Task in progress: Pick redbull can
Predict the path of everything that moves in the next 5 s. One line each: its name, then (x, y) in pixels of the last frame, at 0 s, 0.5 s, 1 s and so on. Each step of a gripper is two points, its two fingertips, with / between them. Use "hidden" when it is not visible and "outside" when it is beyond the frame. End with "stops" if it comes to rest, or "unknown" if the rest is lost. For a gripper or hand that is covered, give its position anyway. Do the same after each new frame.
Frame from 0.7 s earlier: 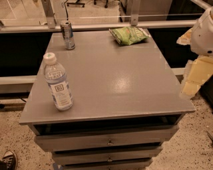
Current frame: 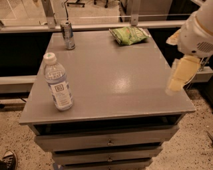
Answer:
silver and blue Red Bull can: (68, 35) (68, 35) (68, 35) (68, 35) (68, 35) (68, 35) (67, 35) (67, 35) (66, 36) (72, 34) (80, 31)
robot gripper: (170, 93)/(167, 41) (148, 84)/(151, 37) (126, 75)/(134, 33) (105, 66)/(117, 30) (86, 57)/(101, 26) (72, 51)/(90, 23) (65, 46)/(80, 24) (61, 42)/(71, 28) (57, 39)/(62, 31) (63, 37)/(68, 30) (71, 34)/(76, 26)

